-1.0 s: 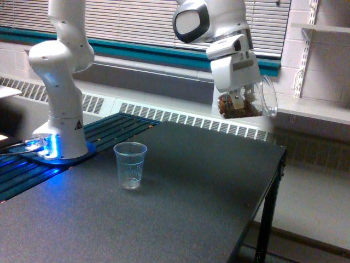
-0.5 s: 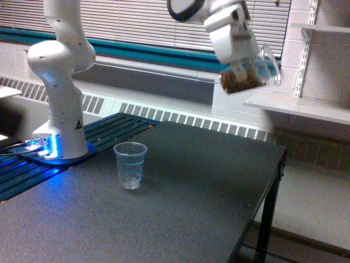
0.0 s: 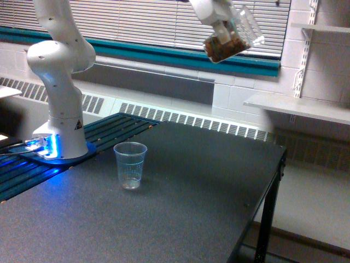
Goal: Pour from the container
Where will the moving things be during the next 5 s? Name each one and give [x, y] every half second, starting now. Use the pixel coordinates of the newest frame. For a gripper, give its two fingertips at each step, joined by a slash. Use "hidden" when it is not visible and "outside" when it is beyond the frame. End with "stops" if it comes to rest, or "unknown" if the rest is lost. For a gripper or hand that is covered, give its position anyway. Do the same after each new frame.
clear plastic pouring cup: [235, 37] [207, 59] [184, 76] [166, 89] [152, 96] [140, 99] [131, 101] [128, 103] [123, 105] [119, 110] [115, 115]
small brown pieces: [224, 48] [197, 69] [174, 84] [156, 95] [142, 102] [131, 104] [122, 105] [119, 105] [116, 108] [113, 113] [113, 121]
gripper: [231, 43]/[232, 43] [205, 64]/[206, 64] [182, 80]/[183, 80] [163, 92]/[165, 92] [150, 100]/[152, 99] [137, 102]/[139, 102] [128, 104]/[130, 103] [125, 105]/[127, 104] [120, 107]/[122, 106] [115, 112]/[117, 112] [112, 117]/[114, 117]

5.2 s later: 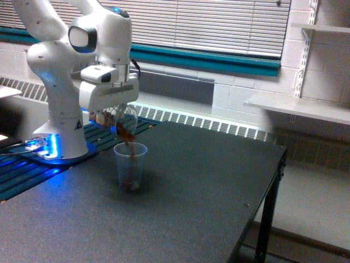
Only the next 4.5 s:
clear plastic pouring cup: [114, 118] [113, 123] [115, 126] [117, 126] [117, 125] [113, 121] [112, 120] [112, 119] [115, 117] [117, 117]
small brown pieces: [114, 125] [120, 146] [125, 162] [127, 169] [129, 173] [131, 179] stops
gripper: [111, 120]/[113, 119] [108, 126]/[111, 126] [111, 130]/[113, 129] [116, 129]/[118, 129] [114, 128]/[116, 128] [109, 123]/[111, 123] [109, 121]/[111, 121] [108, 120]/[110, 120] [111, 119]/[113, 119] [115, 119]/[116, 119]

